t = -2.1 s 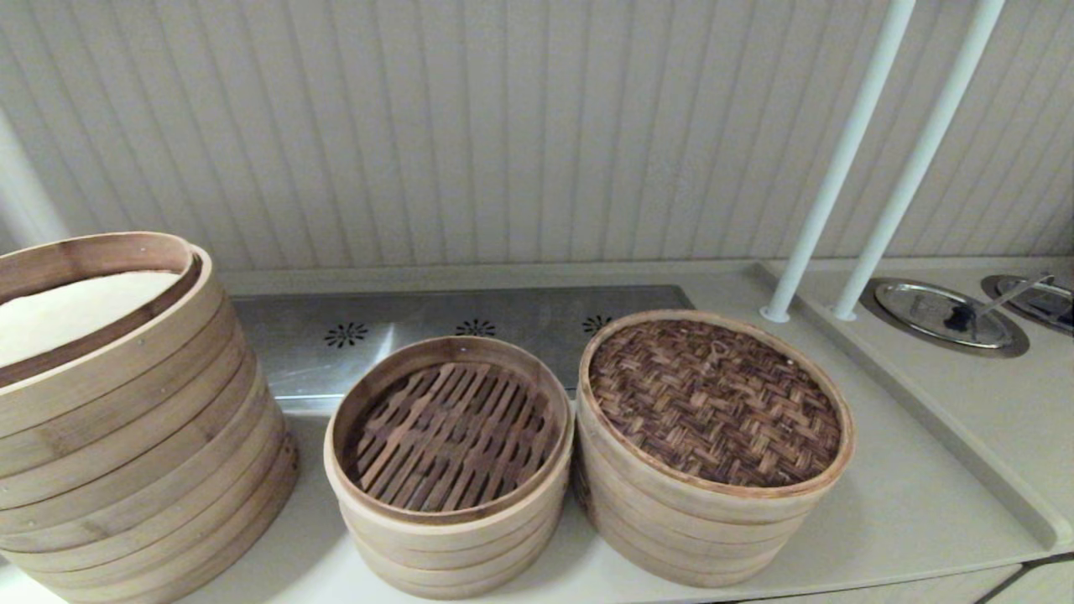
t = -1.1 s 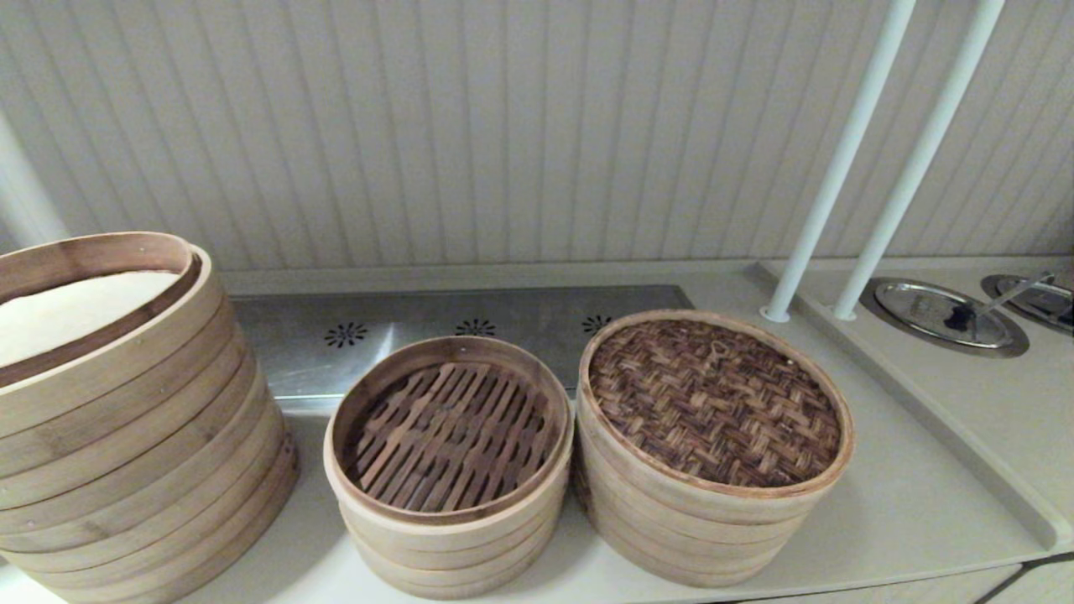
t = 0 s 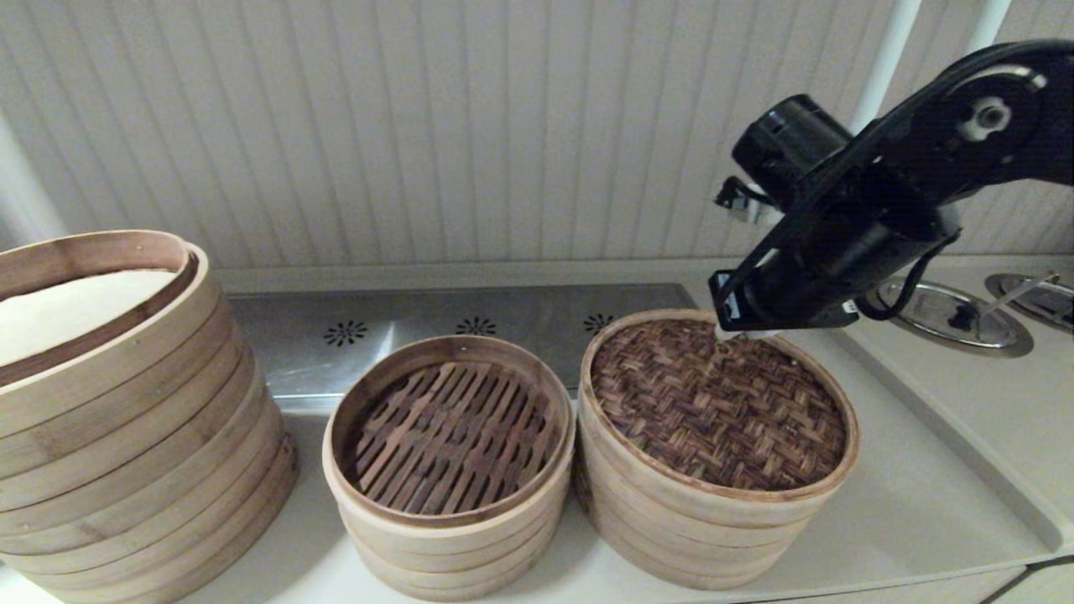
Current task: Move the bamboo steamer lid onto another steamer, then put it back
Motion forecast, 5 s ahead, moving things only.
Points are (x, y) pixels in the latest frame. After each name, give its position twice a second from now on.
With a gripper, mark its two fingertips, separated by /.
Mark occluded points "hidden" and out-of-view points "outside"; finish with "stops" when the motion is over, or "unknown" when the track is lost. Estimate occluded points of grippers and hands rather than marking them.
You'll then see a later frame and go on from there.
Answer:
woven bamboo steamer lid: (717, 413) (717, 413) (717, 413) (717, 413) (717, 413) (717, 413) (717, 413) (717, 412) (719, 404) (722, 391) (703, 378)
robot's right gripper: (725, 335)/(750, 334) (668, 359)/(738, 358) (658, 350)/(746, 363) (644, 351)/(739, 374) (655, 347)/(754, 370) (656, 356)/(747, 376) (695, 367)/(706, 370) (700, 368)/(705, 369) (709, 351)/(714, 352) (711, 333)/(715, 335) (700, 313)/(705, 314)

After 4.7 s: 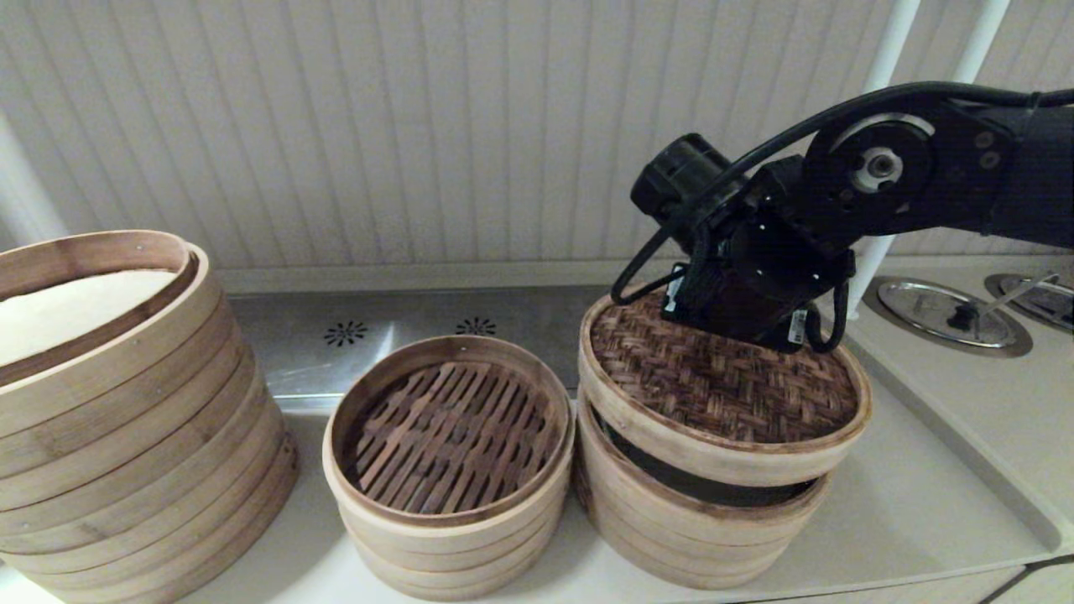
woven bamboo steamer lid: (723, 384) (685, 373) (619, 353) (557, 349) (503, 365) (472, 392) (459, 402) (460, 402) (457, 406) (453, 411) (443, 413)
robot's right gripper: (710, 322)/(714, 323) (673, 309)/(677, 310) (608, 300)/(612, 300) (546, 301)/(550, 300) (497, 308)/(501, 307) (462, 335)/(466, 334) (452, 345)/(456, 343) (454, 344)/(458, 342) (453, 343)/(457, 342) (447, 354)/(450, 353) (437, 357)/(441, 355)

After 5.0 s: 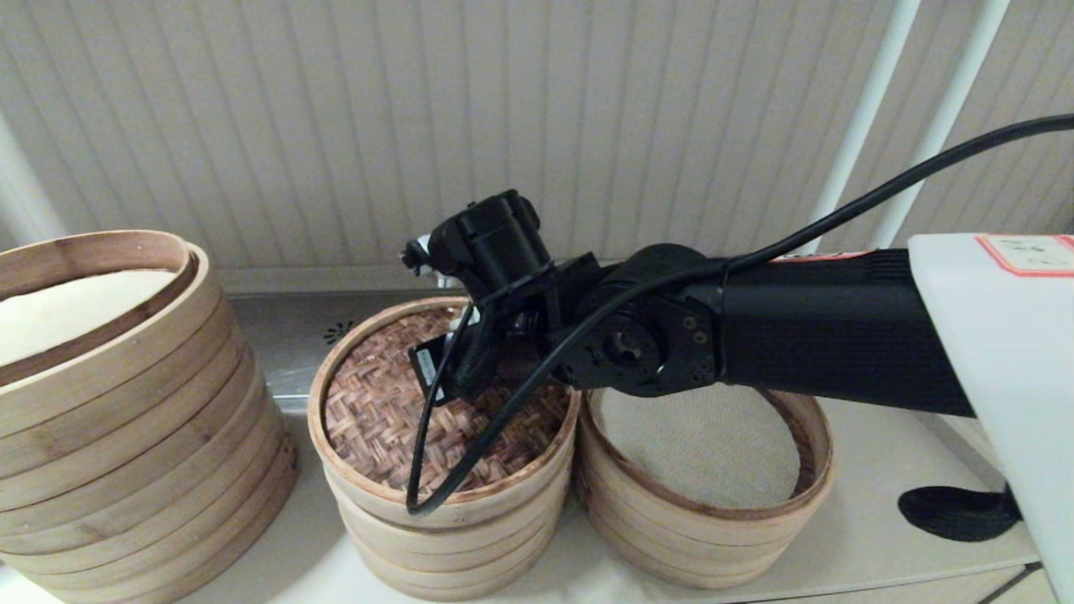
robot's right gripper: (437, 357)/(441, 355) (435, 361)/(438, 360) (434, 367)/(437, 366) (416, 374)/(452, 356) (411, 333)/(483, 304) (575, 262)/(597, 257) (774, 282)/(777, 281) (1013, 383)/(1019, 383) outside outside outside

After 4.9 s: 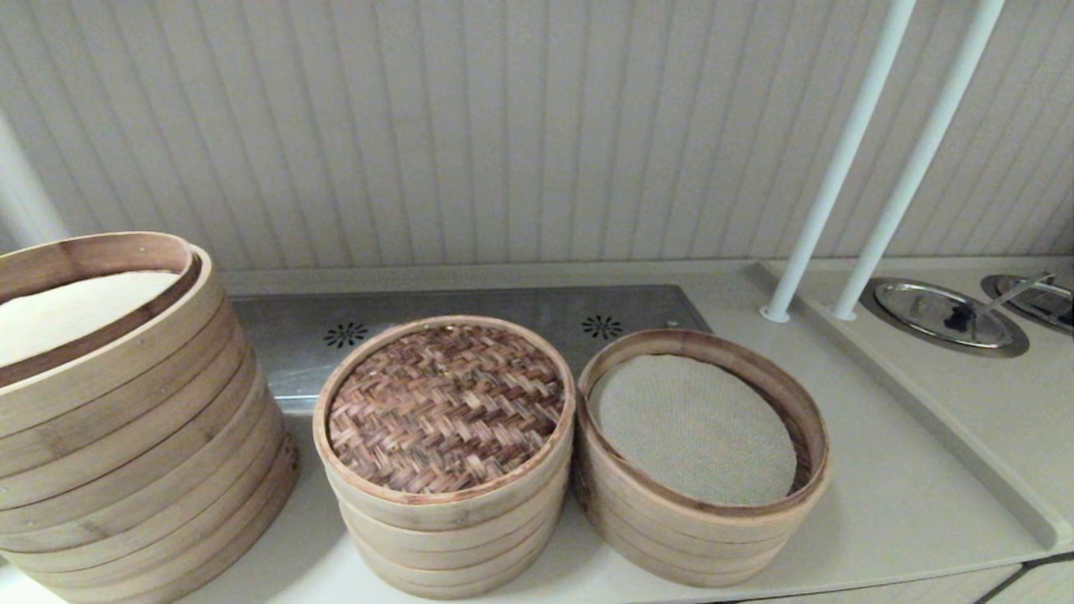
robot's right gripper: outside outside outside outside outside outside outside (951, 246)/(954, 246) (774, 188)/(776, 188) (647, 241)/(650, 241) (572, 285)/(575, 284)

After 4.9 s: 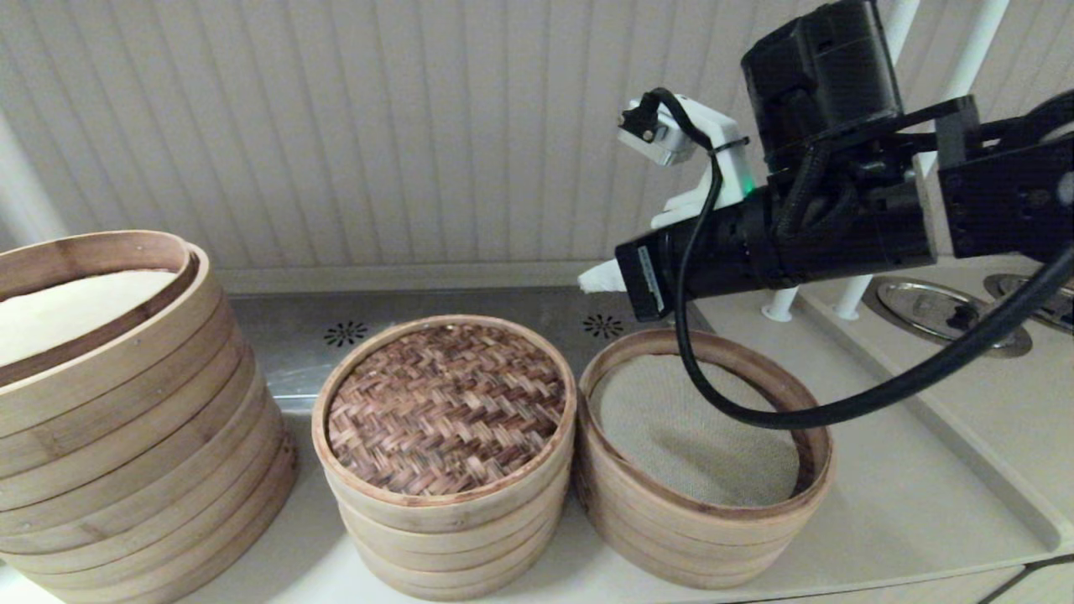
woven bamboo steamer lid: (443, 423) (443, 423) (443, 423) (443, 423) (443, 423) (443, 423) (443, 423) (444, 422) (446, 421) (458, 414) (476, 401)
robot's right gripper: (579, 282)/(582, 281) (522, 309)/(560, 285) (463, 344)/(523, 302) (436, 374)/(501, 325) (422, 381)/(489, 331) (420, 388)/(486, 338) (418, 385)/(486, 335) (439, 370)/(460, 355) (446, 364)/(449, 361) (453, 345)/(457, 343) (457, 335)/(461, 332)

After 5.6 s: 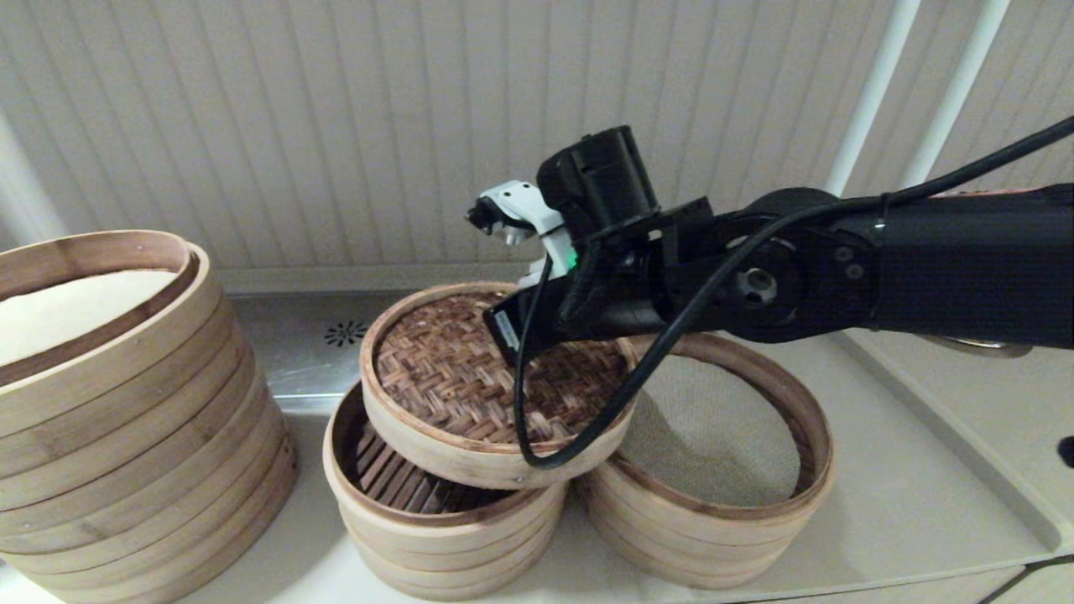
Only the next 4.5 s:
woven bamboo steamer lid: (498, 386) (570, 389) (643, 392) (710, 395) (712, 400) (713, 406) stops
robot's right gripper: (497, 315)/(501, 312) (598, 300)/(602, 298) (665, 305)/(668, 303) (690, 328)/(694, 327) (693, 342)/(697, 340) (690, 350)/(694, 348) (697, 349)/(700, 347) (701, 356)/(704, 354) (686, 361)/(689, 359) (697, 361)/(700, 360)

